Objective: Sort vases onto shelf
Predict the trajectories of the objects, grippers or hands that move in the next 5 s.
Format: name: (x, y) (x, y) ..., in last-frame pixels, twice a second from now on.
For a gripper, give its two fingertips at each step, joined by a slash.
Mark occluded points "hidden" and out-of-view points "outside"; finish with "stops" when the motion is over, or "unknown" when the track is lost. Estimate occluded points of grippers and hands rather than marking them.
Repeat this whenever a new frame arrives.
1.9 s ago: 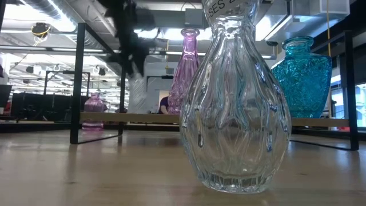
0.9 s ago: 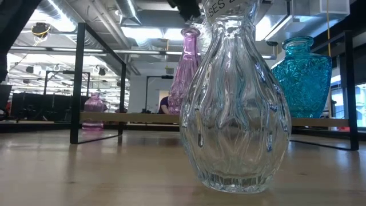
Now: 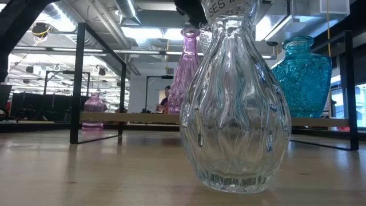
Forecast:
clear textured glass vase: (214, 50) (216, 54) (219, 66) (220, 72) (221, 77) (221, 77) (221, 77) hidden hidden hidden hidden
robot's left gripper: (211, 30)/(207, 23) (215, 32)/(210, 24) (220, 40)/(216, 33) (220, 52)/(217, 45) (221, 51)/(218, 44) (225, 49)/(221, 41) (225, 51)/(221, 40) (221, 46)/(219, 35) (186, 53)/(188, 44) (146, 47)/(150, 42) (97, 84)/(104, 83)
robot's right gripper: outside outside outside outside outside outside outside outside outside (261, 4)/(262, 6) (250, 13)/(251, 15)

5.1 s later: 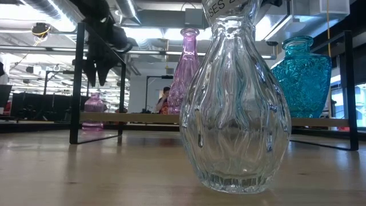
small pink ribbed vase: (94, 112) (94, 112) (94, 112) (93, 112) (99, 105) (126, 70) (169, 50) (177, 66) (184, 80) (184, 83) (185, 87)
robot's left gripper: (95, 86)/(102, 86) (96, 88)/(103, 88) (89, 90)/(96, 91) (86, 100)/(93, 100) (91, 95)/(92, 95) (126, 47)/(127, 47) (164, 31)/(164, 30) (176, 49)/(177, 49) (183, 57)/(184, 56) (182, 60)/(182, 59) (185, 63)/(186, 62)
robot's right gripper: (250, 13)/(251, 15) (249, 11)/(250, 13) (250, 10)/(251, 13) (249, 10)/(250, 12) (249, 9)/(250, 11) (249, 6)/(249, 8) (259, 8)/(259, 11) (267, 1)/(267, 4) outside stops

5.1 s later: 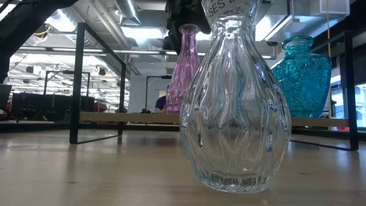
clear ribbed cylindrical vase: hidden hidden hidden hidden hidden hidden hidden hidden (146, 13) (171, 38) (200, 70)
robot's left gripper: (185, 63)/(186, 62) (183, 64)/(186, 61) (183, 61)/(187, 55) (171, 31)/(177, 22) outside outside outside outside outside (164, 10)/(165, 8) (204, 45)/(205, 43)
robot's right gripper: outside outside outside outside outside (266, 3)/(266, 5) (266, 2)/(266, 5) stops

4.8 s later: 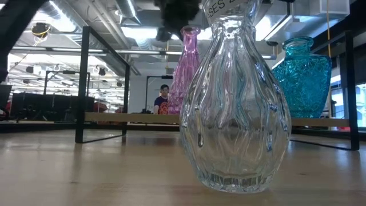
clear ribbed cylindrical vase: (195, 64) (208, 80) (210, 81) hidden hidden hidden hidden hidden hidden hidden hidden
robot's left gripper: (189, 41)/(190, 40) (199, 59)/(200, 58) (203, 58)/(204, 57) (205, 66)/(206, 64) (208, 64)/(209, 62) (209, 66)/(210, 63) (206, 70)/(211, 64) (211, 69)/(216, 62) (212, 60)/(217, 54) (187, 33)/(191, 26) (179, 30)/(182, 24)
robot's right gripper: (266, 0)/(267, 3) (266, 2)/(267, 5) (264, 6)/(265, 9) (267, 41)/(267, 44) (263, 40)/(264, 43) (266, 32)/(266, 35) (266, 30)/(267, 34) (268, 29)/(269, 33) (269, 28)/(269, 31) (288, 31)/(289, 35) outside

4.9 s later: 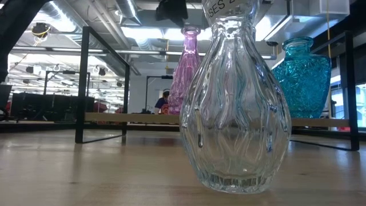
slim teal vase: hidden hidden hidden hidden hidden hidden hidden hidden hidden (301, 12) (288, 51)
robot's left gripper: (182, 28)/(185, 21) (168, 26)/(172, 21) (164, 17)/(168, 12) (164, 17)/(168, 13) (164, 15)/(169, 11) (164, 15)/(169, 10) (166, 15)/(171, 11) (166, 14)/(171, 10) (167, 14)/(171, 10) (172, 14)/(177, 10) (173, 14)/(178, 11)
robot's right gripper: outside outside outside outside outside outside outside outside outside outside/(300, 0) (266, 44)/(266, 47)

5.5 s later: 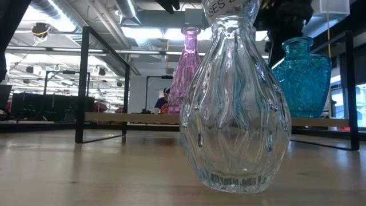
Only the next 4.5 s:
robot's left gripper: (173, 14)/(178, 11) (173, 14)/(178, 11) (173, 14)/(178, 11) (173, 14)/(178, 11) (173, 14)/(178, 11) (173, 14)/(178, 11) (173, 15)/(177, 11) (171, 17)/(174, 12) (165, 19)/(167, 16) (165, 20)/(167, 17)
robot's right gripper: (268, 74)/(267, 76) (273, 77)/(272, 80) (275, 78)/(273, 80) (278, 76)/(276, 80) (281, 73)/(277, 79) (283, 72)/(278, 79) (269, 60)/(266, 68) (221, 68)/(228, 72) (216, 103)/(225, 105) (217, 105)/(225, 108)

